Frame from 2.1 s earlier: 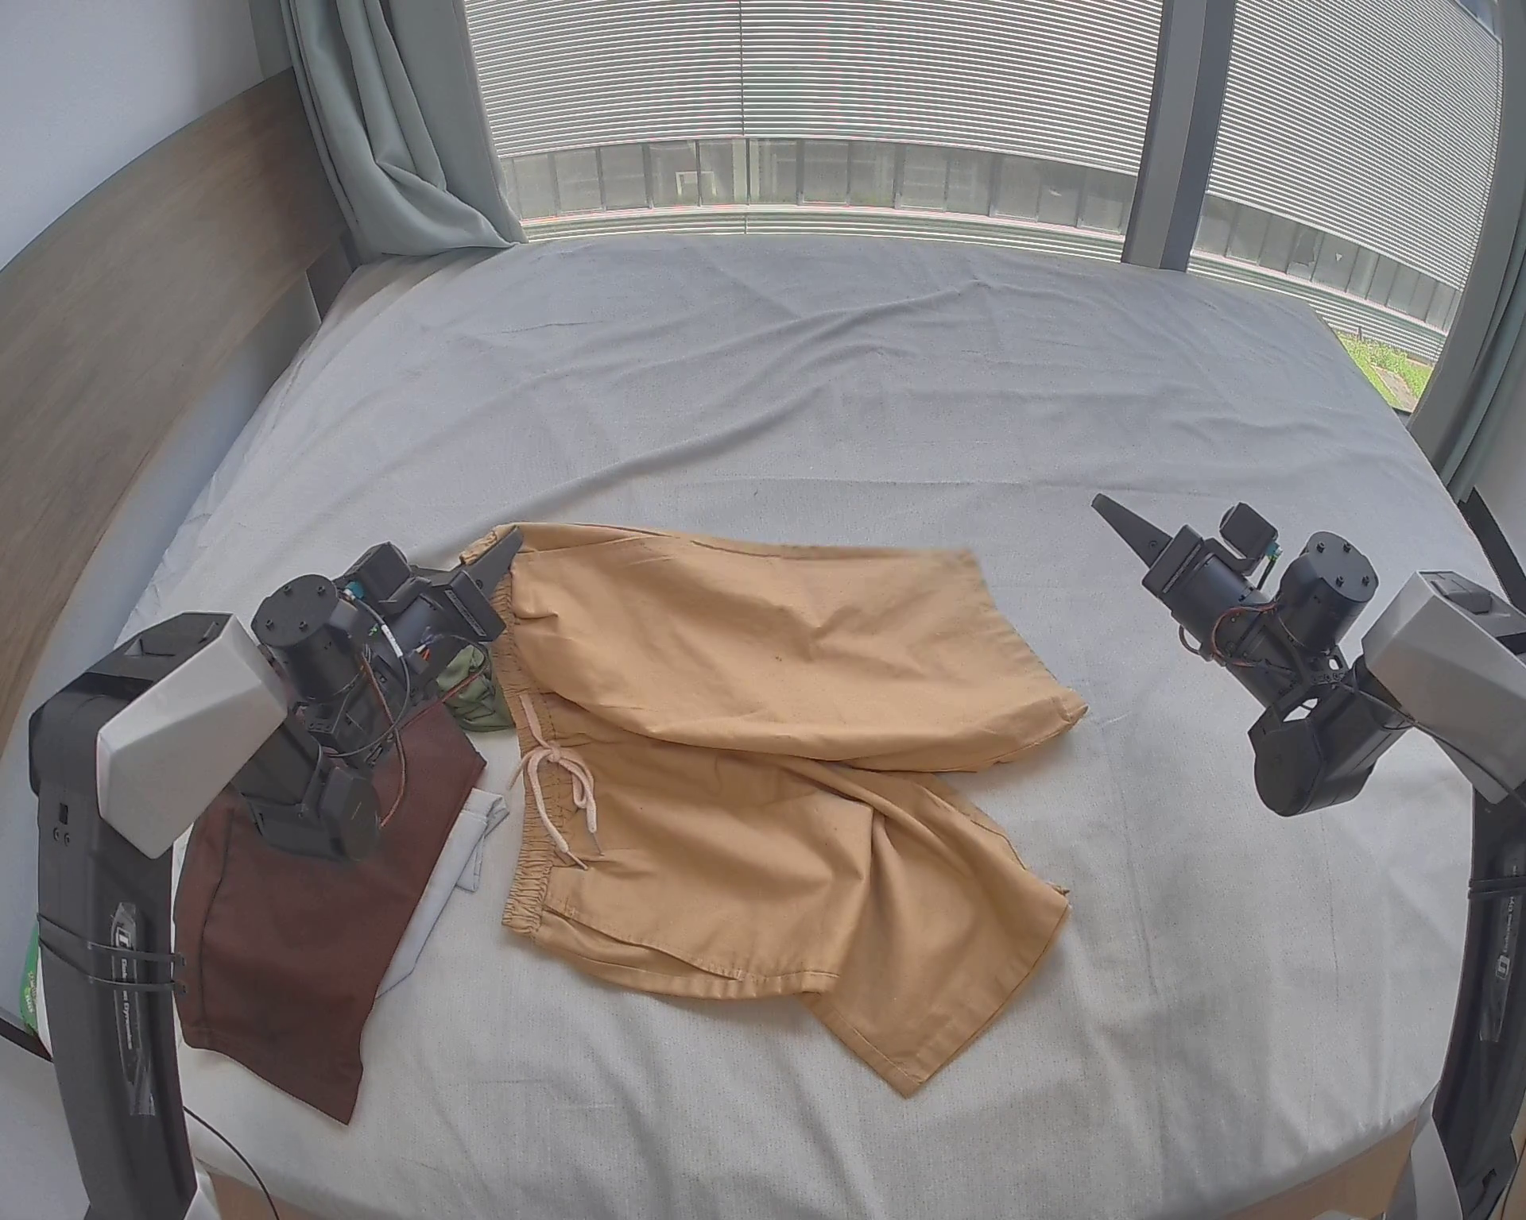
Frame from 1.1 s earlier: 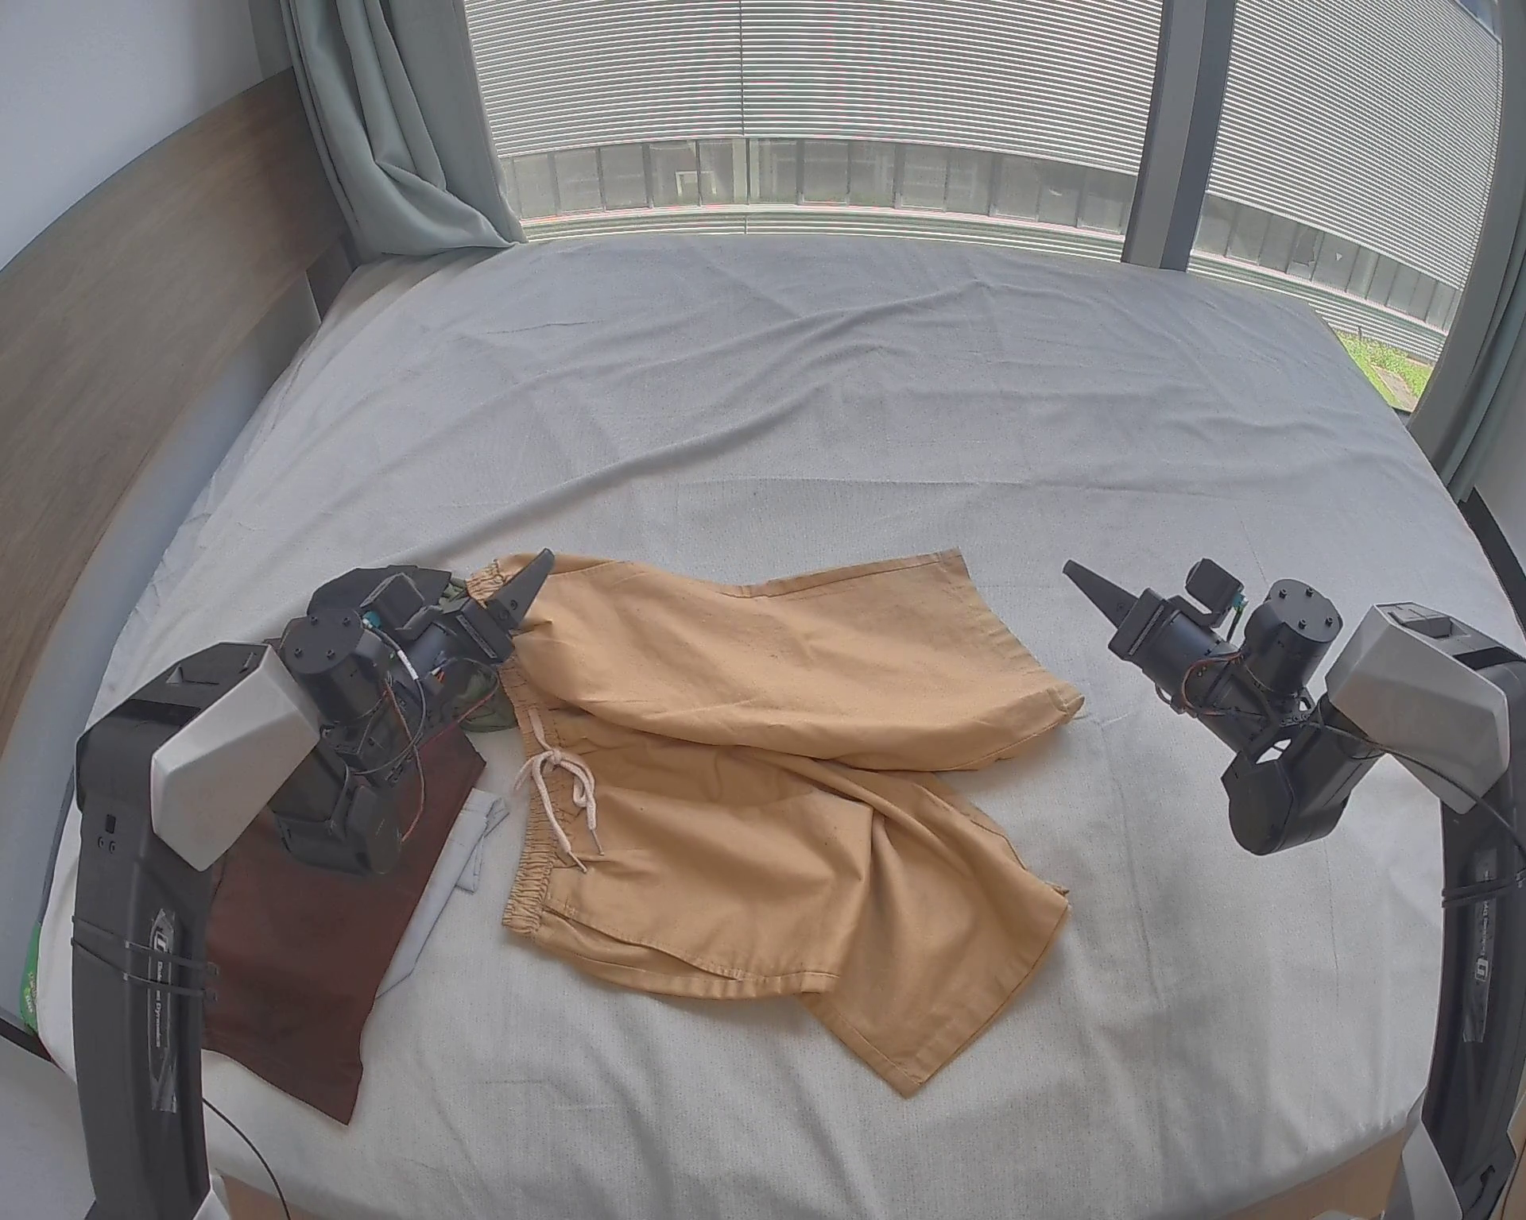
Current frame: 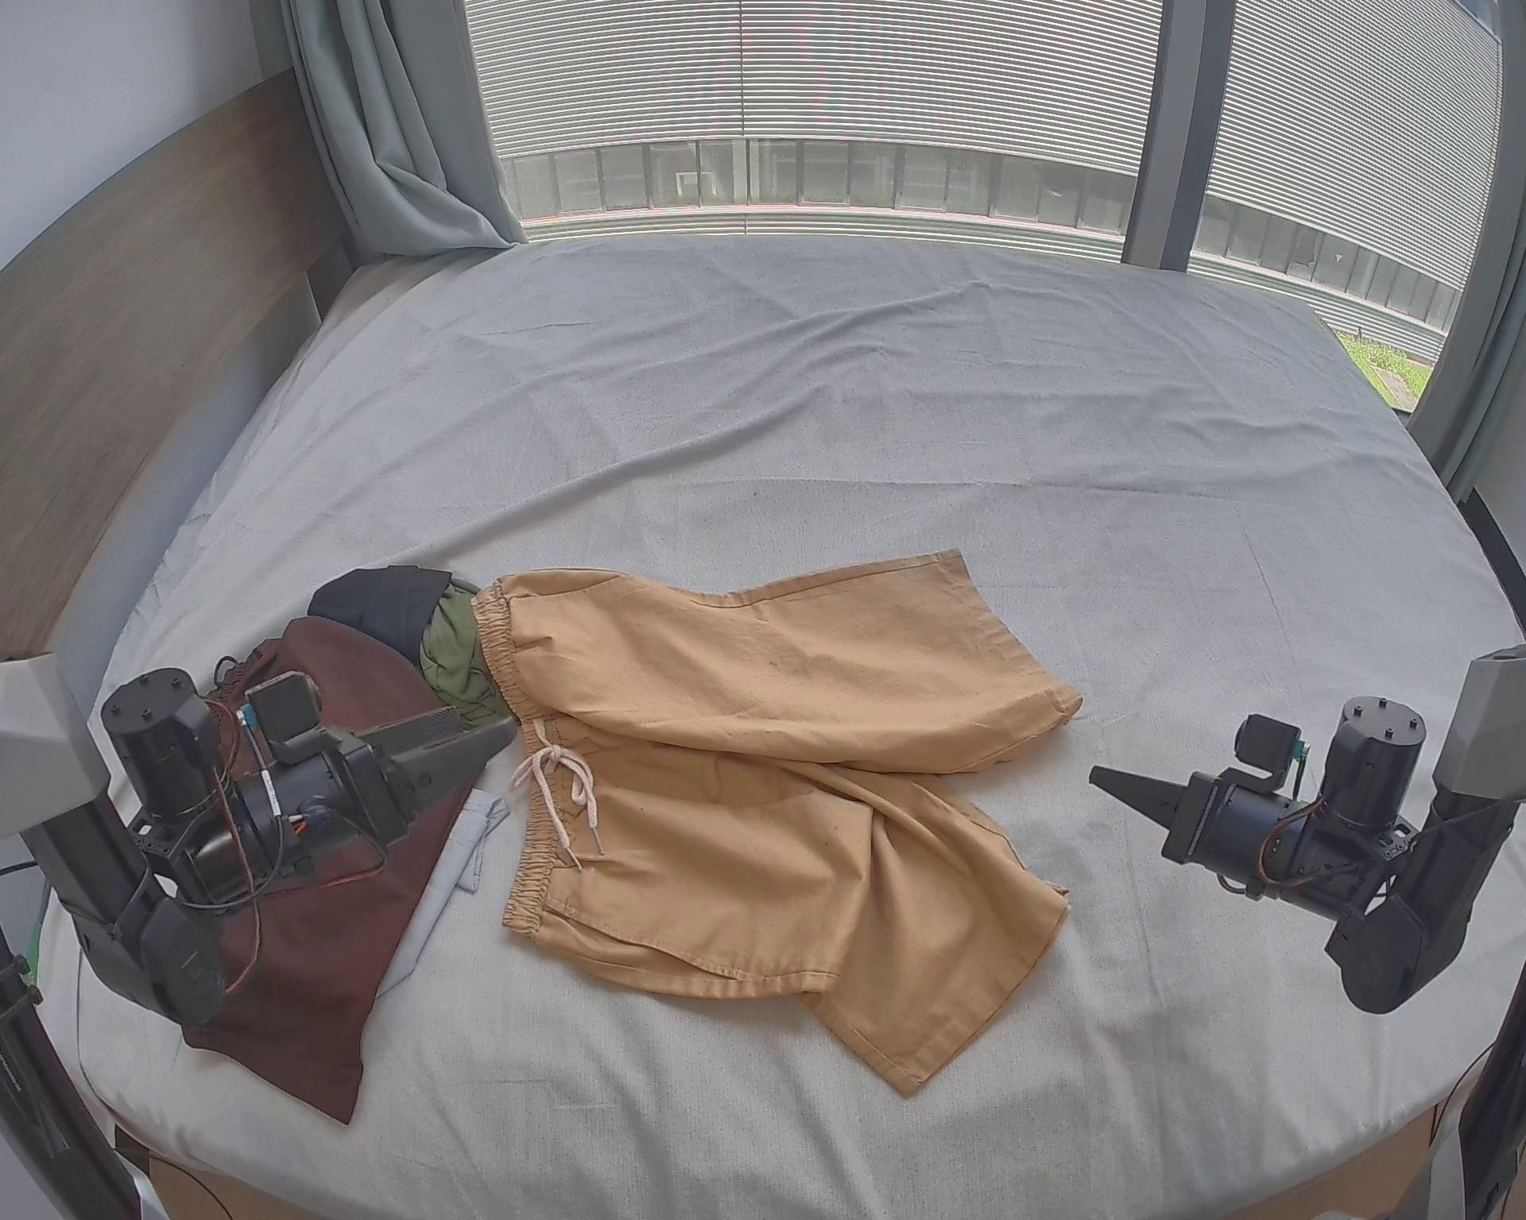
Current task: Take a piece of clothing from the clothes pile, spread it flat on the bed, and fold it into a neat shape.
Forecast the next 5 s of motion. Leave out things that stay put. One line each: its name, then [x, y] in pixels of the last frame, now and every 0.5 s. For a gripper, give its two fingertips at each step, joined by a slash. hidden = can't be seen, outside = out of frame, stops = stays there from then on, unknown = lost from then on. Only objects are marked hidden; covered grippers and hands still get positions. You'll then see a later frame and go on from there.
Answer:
robot's left gripper: [453, 716]/[508, 730] [465, 765]/[524, 805] [475, 792]/[536, 835] stops
robot's right gripper: [1095, 769]/[1097, 769] [1080, 848]/[1082, 848] [1074, 856]/[1079, 857] [1032, 917]/[1092, 922] [983, 918]/[1043, 928] [988, 842]/[1046, 868] [1028, 861]/[1045, 867] [1086, 803]/[1088, 804] [1081, 752]/[1083, 753] [1075, 740]/[1078, 741] [1059, 716]/[1118, 740]

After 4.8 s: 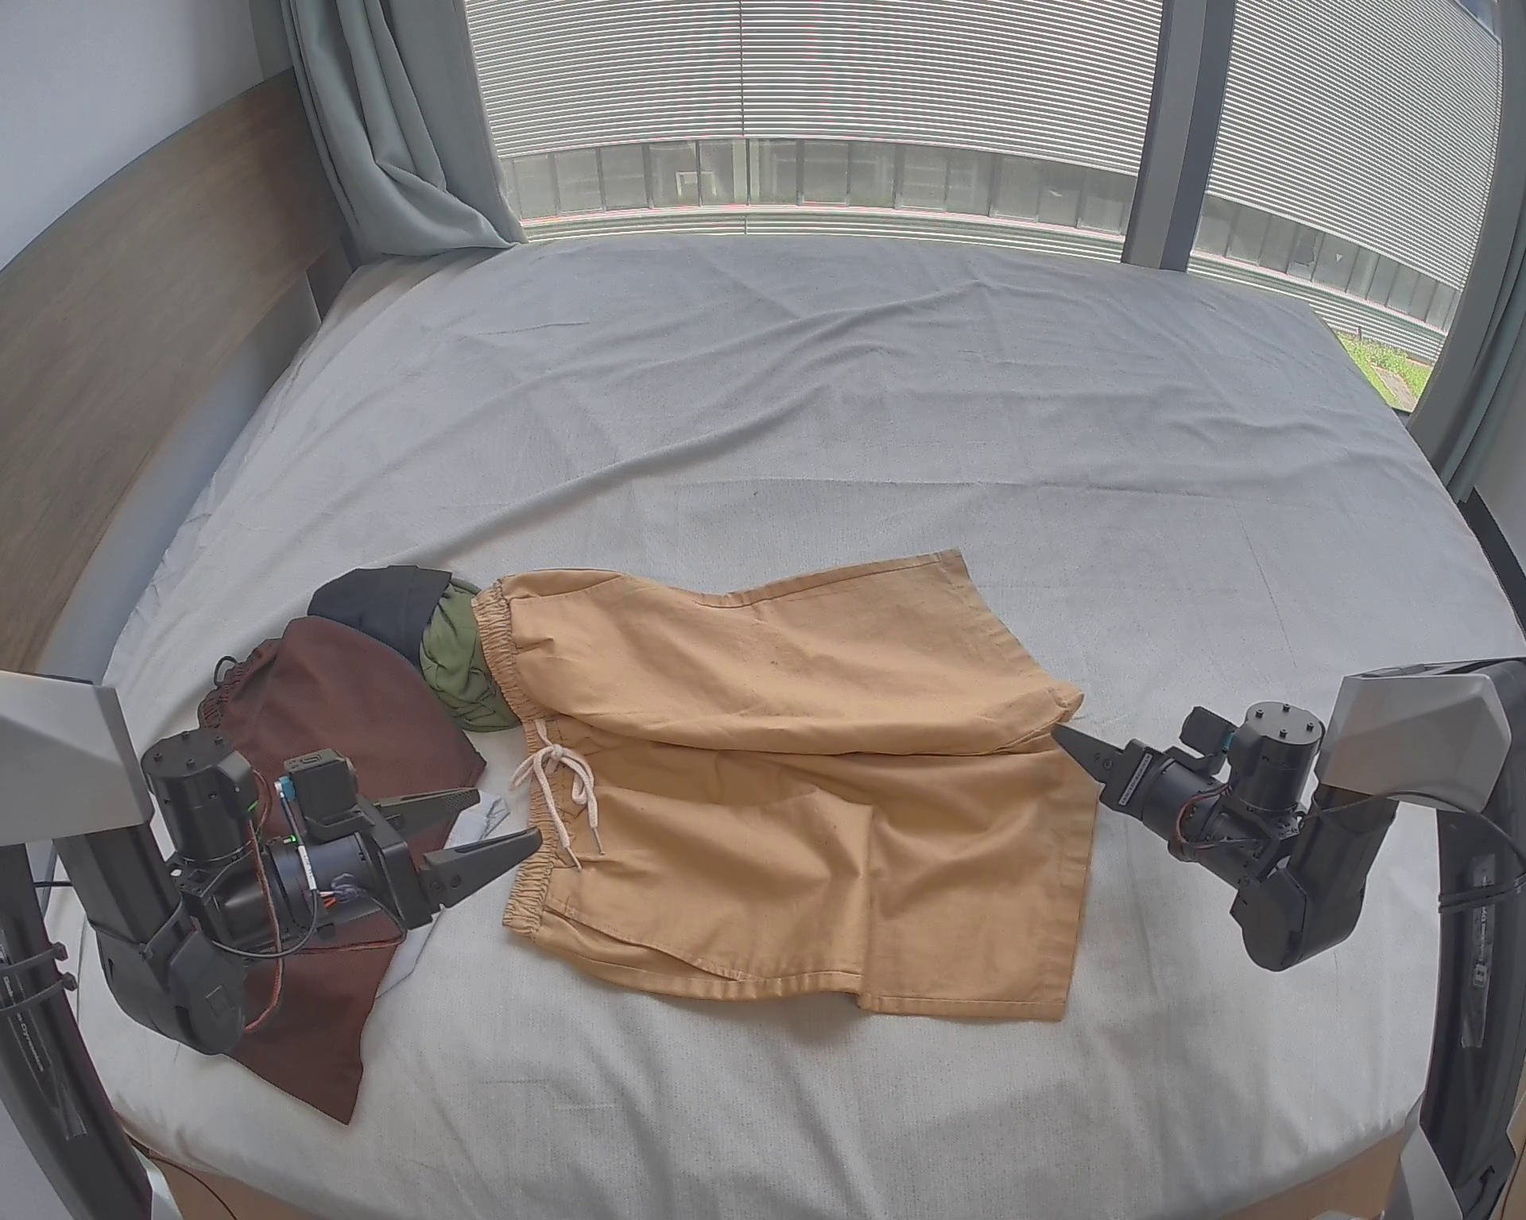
robot's left gripper: [478, 798]/[536, 839] [475, 802]/[533, 843] [474, 804]/[533, 844] [478, 826]/[535, 862] [490, 872]/[547, 899] [491, 898]/[549, 907] [512, 918]/[565, 909] [540, 917]/[547, 916] stops
robot's right gripper: [1057, 726]/[1104, 744] [1071, 723]/[1133, 736] [1042, 779]/[1109, 769] [1023, 816]/[1092, 795] [1018, 822]/[1087, 799] [1014, 829]/[1084, 807] [1014, 830]/[1084, 809] [1014, 840]/[1084, 819] [1022, 969]/[1092, 934] [1022, 1009]/[1092, 982] [1002, 999]/[1070, 986]

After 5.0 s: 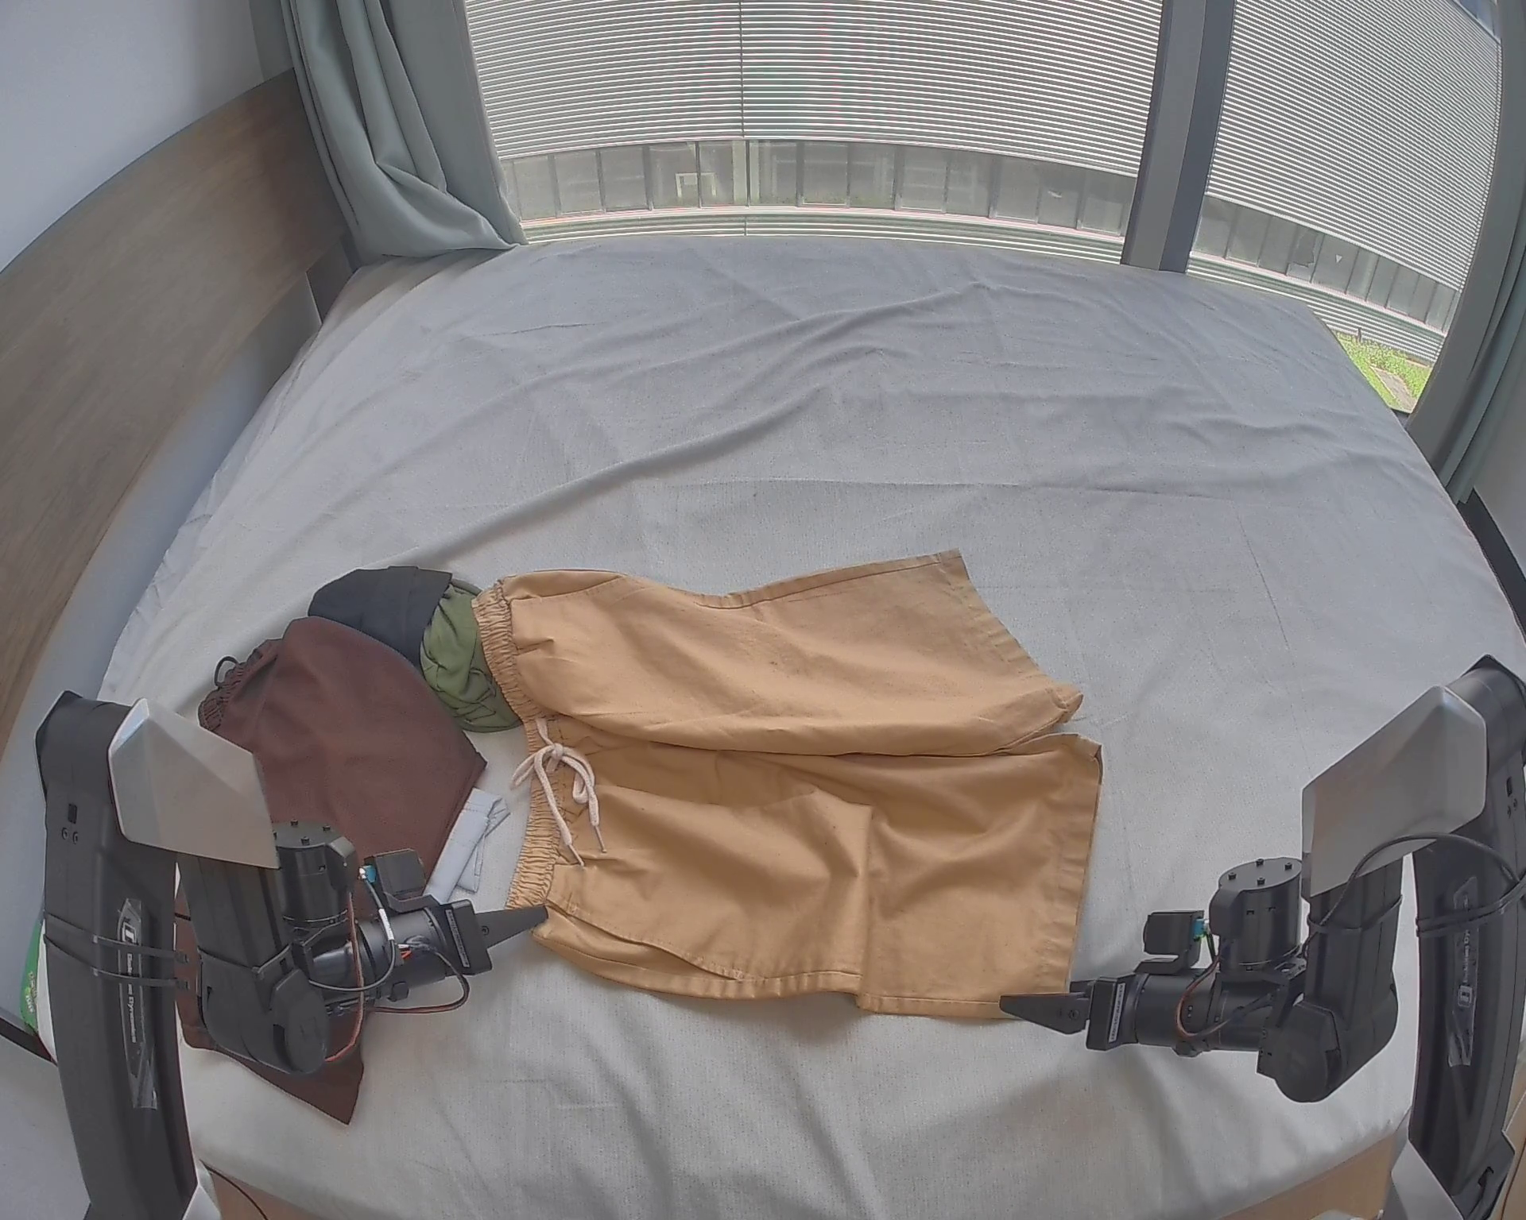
tan drawstring shorts: [792, 784] [792, 784] [794, 786] [796, 815] [794, 831] [791, 848] [788, 860] [787, 862] [787, 858] [787, 848] [787, 836]
robot's left gripper: [541, 914]/[545, 914] [540, 913]/[544, 913] [535, 922]/[539, 922] [513, 967]/[516, 968] [500, 1010]/[504, 1013] [487, 1036]/[491, 1039] [486, 1053]/[489, 1058] [490, 1063]/[492, 1067] [493, 1028]/[496, 1033] [490, 995]/[492, 1000] [479, 938]/[481, 941]
robot's right gripper: [1002, 999]/[1070, 986] [993, 997]/[1035, 991] [1023, 995]/[1027, 995] [1050, 1019]/[1054, 1018] [1062, 1040]/[1066, 1038] [1067, 1052]/[1071, 1050] [1067, 1052]/[1071, 1050] [1074, 1037]/[1078, 1034] [1077, 999]/[1080, 995] [1076, 961]/[1080, 958] [1078, 935]/[1081, 932]

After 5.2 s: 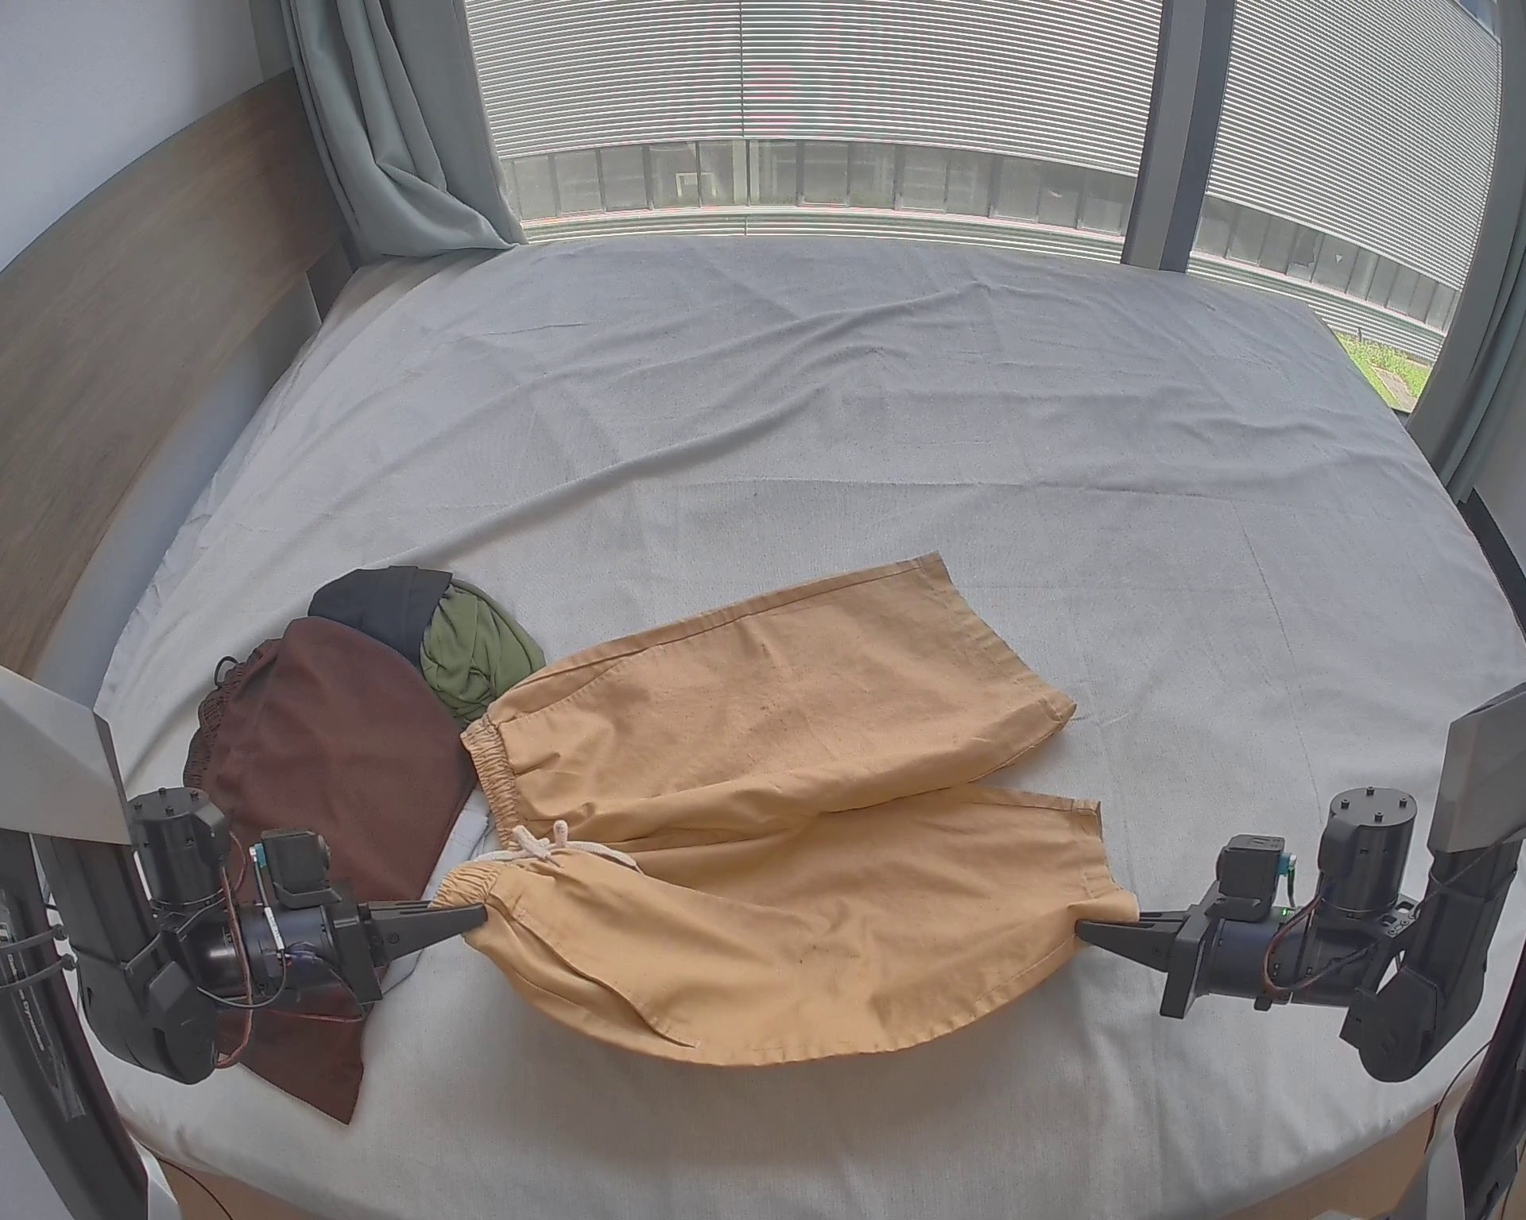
tan drawstring shorts: [787, 832] [787, 827] [786, 820] [785, 814] [785, 814] [786, 818] [780, 798] [772, 764] [775, 736] [781, 720] [785, 713]
robot's left gripper: [480, 912]/[482, 916] [483, 888]/[486, 891] [480, 880]/[483, 883] [476, 874]/[479, 877] [473, 872]/[476, 875] [472, 872]/[475, 875] [458, 856]/[461, 858] [449, 843]/[452, 846] [440, 829]/[442, 832] [428, 799]/[432, 800] [448, 754]/[452, 754]
robot's right gripper: [1079, 923]/[1083, 920] [1079, 906]/[1083, 902] [1088, 882]/[1092, 878] [1092, 872]/[1095, 868] [1096, 871]/[1099, 867] [1095, 890]/[1098, 885] [1096, 843]/[1099, 838] [1069, 726]/[1072, 723] [1041, 601]/[1044, 599] [1024, 559]/[1027, 559] [1023, 547]/[1026, 546]

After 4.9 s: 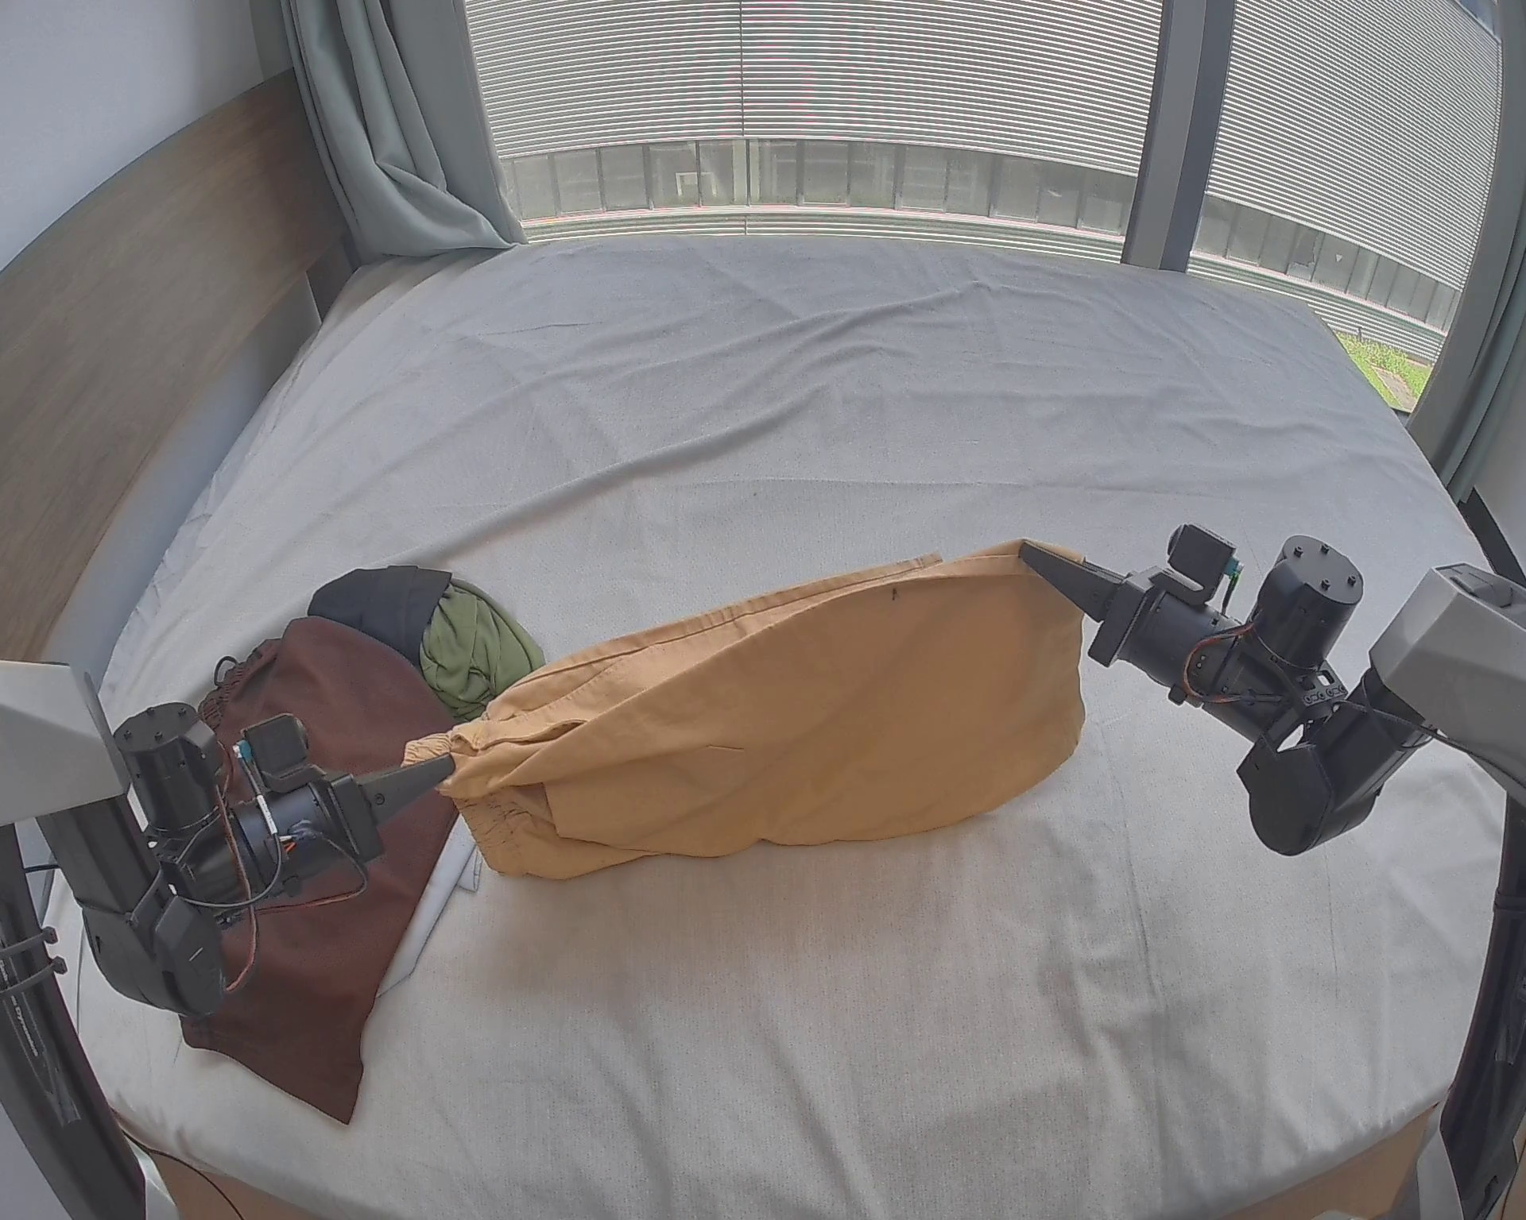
robot's left gripper: [445, 765]/[449, 765] [457, 739]/[462, 738] [458, 718]/[462, 717] [471, 716]/[475, 713] [469, 719]/[483, 710] [428, 698]/[479, 663] [435, 703]/[484, 671] [449, 711]/[504, 704] stops
robot's right gripper: [1025, 547]/[1028, 546] [1018, 531]/[1021, 531] [1003, 509]/[1006, 509] [983, 504]/[986, 504] [975, 515]/[982, 515] [955, 518]/[1005, 519] [928, 591]/[985, 589] [885, 667]/[953, 660] [892, 750]/[961, 742] [897, 811]/[967, 801] [872, 809]/[938, 811]

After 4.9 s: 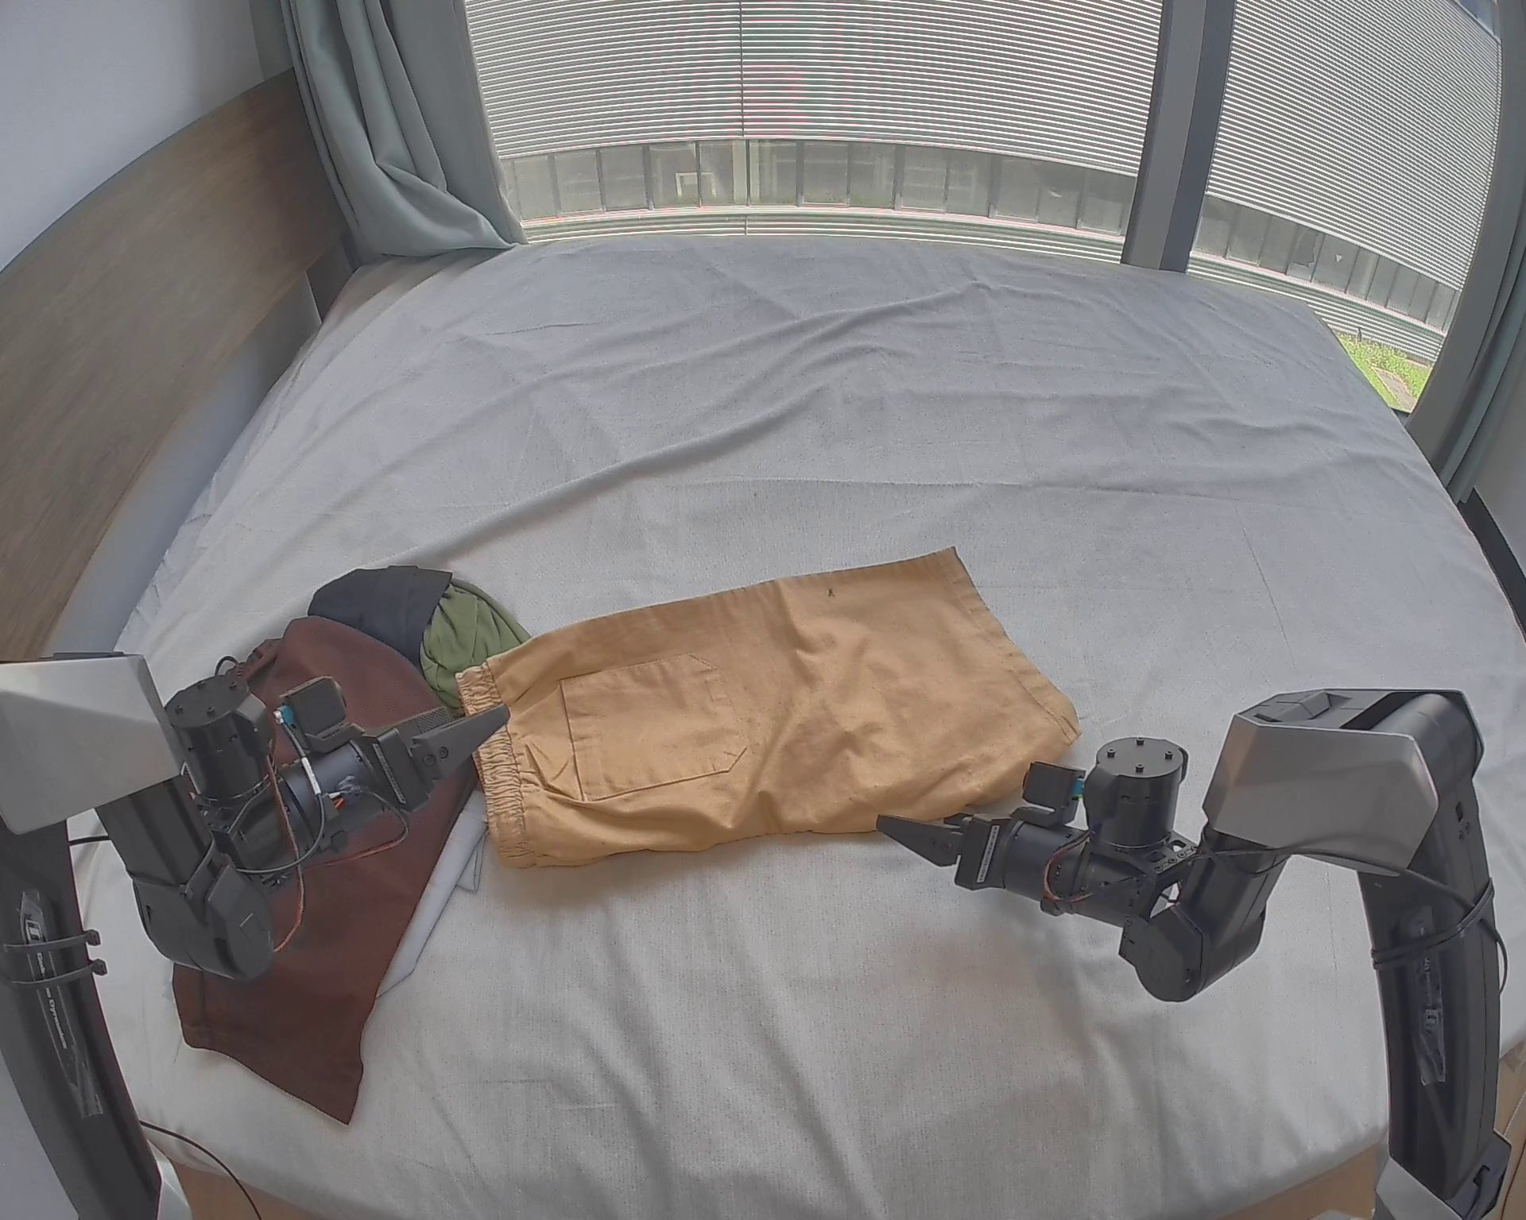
tan drawstring shorts: [777, 712] [777, 712] [777, 712] [777, 715] [787, 732] [815, 789] [846, 853] [844, 865] stops
robot's right gripper: [883, 817]/[949, 816] [816, 774]/[878, 792] [777, 775]/[839, 793] [808, 793]/[813, 795] [831, 819]/[836, 820] [874, 891]/[879, 891] [896, 979]/[902, 979] [890, 994]/[896, 994] [861, 1027]/[945, 1024] [846, 1061]/[932, 1041] [887, 957]/[949, 950]

